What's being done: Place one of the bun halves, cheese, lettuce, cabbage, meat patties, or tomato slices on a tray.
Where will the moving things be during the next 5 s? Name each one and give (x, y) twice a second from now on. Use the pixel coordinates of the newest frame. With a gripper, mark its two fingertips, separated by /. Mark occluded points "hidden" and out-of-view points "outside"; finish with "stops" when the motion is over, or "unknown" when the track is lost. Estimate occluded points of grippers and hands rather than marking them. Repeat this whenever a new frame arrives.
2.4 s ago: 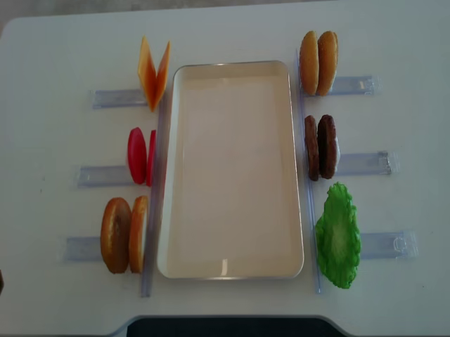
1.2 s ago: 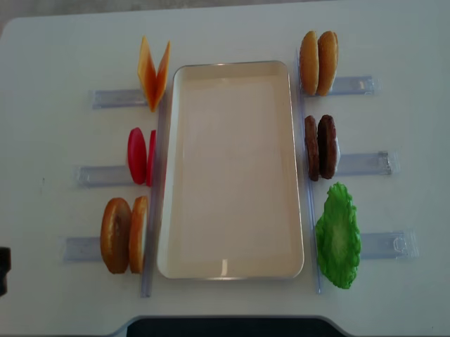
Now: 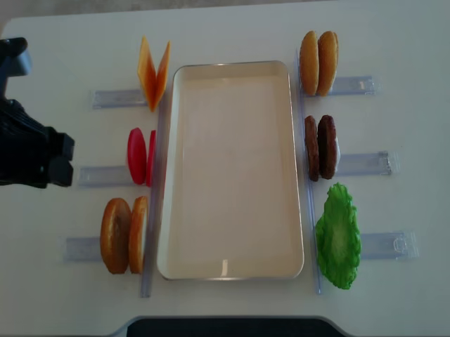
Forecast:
bun half with white cut face: (139, 234) (139, 234) (139, 234) (139, 234) (139, 234) (139, 234) (137, 235) (132, 237) (131, 233) (115, 220) (155, 203)
robot's left gripper: (39, 186)/(65, 183) (100, 198)/(127, 197) (107, 204)/(143, 203) (119, 222)/(155, 222) (118, 230)/(153, 232) (123, 229)/(157, 232) (128, 231)/(154, 233) (128, 237)/(138, 239) (120, 227)/(131, 228) (102, 215)/(113, 215) (180, 157)/(190, 155)

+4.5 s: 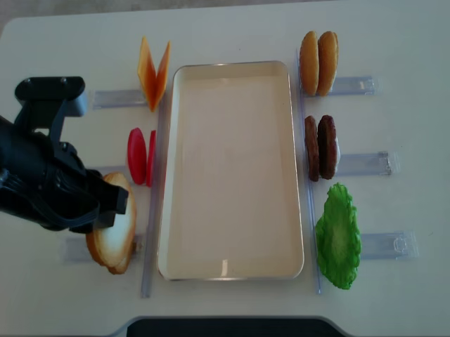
bun half with white cut face: (115, 220) (157, 203) (200, 186) (230, 174) (230, 192) (241, 182) (239, 193) (238, 194) (236, 196) (232, 205) (231, 206)
robot's left gripper: (102, 215)/(114, 214) (182, 156)/(192, 154) (240, 126)/(249, 123) (227, 172)/(234, 168) (229, 200)/(235, 197) (243, 179)/(249, 177) (240, 191)/(246, 188) (239, 192)/(247, 188) (227, 194)/(246, 183) (214, 193)/(234, 181) (201, 175)/(223, 163)

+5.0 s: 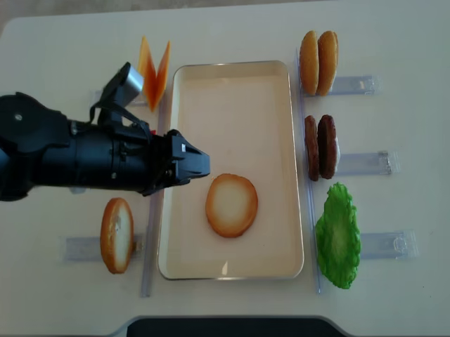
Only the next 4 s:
robot's left gripper: (199, 173)/(221, 162) (141, 172)/(167, 172) (93, 182)/(120, 183) (44, 177)/(73, 174) outside/(19, 171) outside/(11, 201) outside/(6, 250) outside/(1, 256) outside/(10, 258)

